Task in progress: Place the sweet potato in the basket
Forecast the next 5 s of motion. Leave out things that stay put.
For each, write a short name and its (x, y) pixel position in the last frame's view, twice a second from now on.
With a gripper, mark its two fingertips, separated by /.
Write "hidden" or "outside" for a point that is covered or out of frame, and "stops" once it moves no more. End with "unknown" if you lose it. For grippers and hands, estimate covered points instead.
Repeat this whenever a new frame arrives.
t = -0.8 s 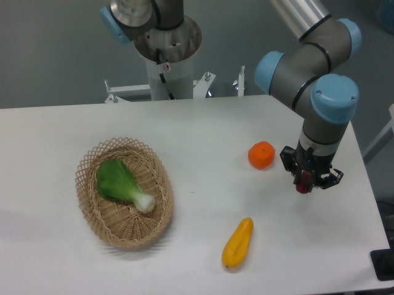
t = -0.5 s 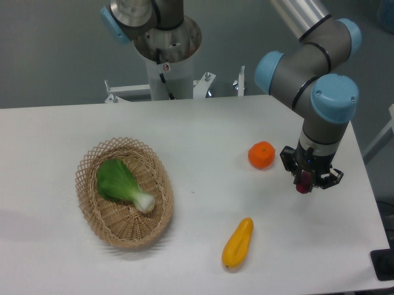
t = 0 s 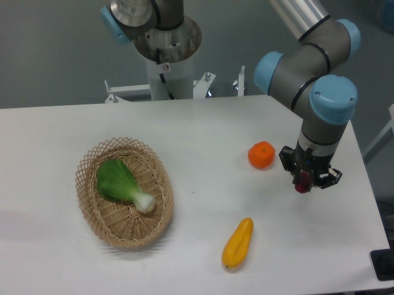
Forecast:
purple sweet potato: (303, 181) (284, 189) (253, 195) (207, 200) (162, 205) (127, 206) (122, 213) stops
gripper: (308, 187)/(300, 183) (294, 192)/(286, 188) (258, 201)/(251, 197) (209, 213)/(202, 209) (158, 218)/(152, 213) (118, 218)/(112, 213) (120, 224)/(97, 201) (126, 224)/(102, 201) (187, 222)/(157, 202) (254, 203)/(223, 183) (296, 186)/(266, 165)

